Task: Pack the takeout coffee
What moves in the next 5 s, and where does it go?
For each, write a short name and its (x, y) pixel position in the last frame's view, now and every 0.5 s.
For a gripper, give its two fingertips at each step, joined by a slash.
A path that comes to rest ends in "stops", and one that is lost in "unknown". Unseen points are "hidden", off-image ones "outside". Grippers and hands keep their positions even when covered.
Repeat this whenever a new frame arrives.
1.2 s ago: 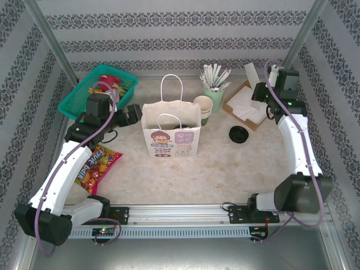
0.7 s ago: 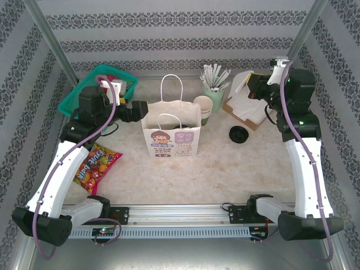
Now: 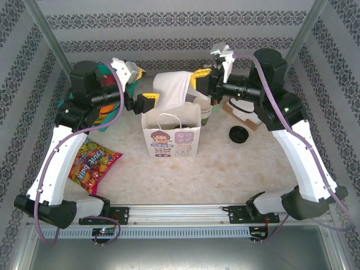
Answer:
white paper napkin: (175, 90) (170, 94) (166, 97) (164, 98) (164, 97) (167, 94) (165, 100) (163, 108) (160, 115) (162, 121) (166, 123)
robot's left gripper: (146, 74)/(159, 95) (163, 78)/(166, 99) (165, 89)/(165, 90) (165, 89)/(166, 90) (164, 84)/(165, 91) (151, 76)/(157, 86) (120, 76)/(144, 85) (104, 106)/(127, 100) (114, 121)/(134, 113) (118, 120)/(138, 112) (119, 121)/(139, 112)
robot's right gripper: (191, 78)/(191, 78) (173, 86)/(173, 86) (183, 86)/(192, 73) (173, 91)/(183, 69) (176, 82)/(176, 81) (177, 80)/(177, 79) (173, 102)/(173, 101) (169, 99)/(169, 99) (158, 109)/(158, 109) (155, 116)/(156, 116) (152, 118)/(157, 116)

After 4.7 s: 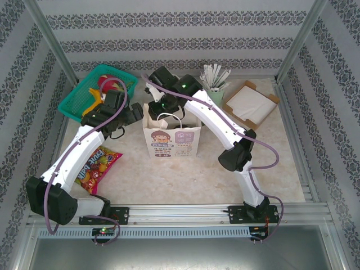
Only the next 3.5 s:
white paper napkin: (164, 124) (167, 123) (171, 123) (174, 122) stops
robot's left gripper: (119, 120)/(138, 112) (119, 121)/(139, 112) (121, 122)/(141, 113) (101, 120)/(122, 112) (74, 141)/(93, 131) (92, 137)/(110, 131) (105, 134)/(123, 133) (103, 127)/(122, 125)
robot's right gripper: (154, 117)/(157, 115) (153, 115)/(161, 112) (172, 98)/(189, 92) (238, 101)/(260, 109) (252, 128)/(271, 137) (240, 121)/(259, 125) (233, 125)/(252, 126) (233, 122)/(252, 122)

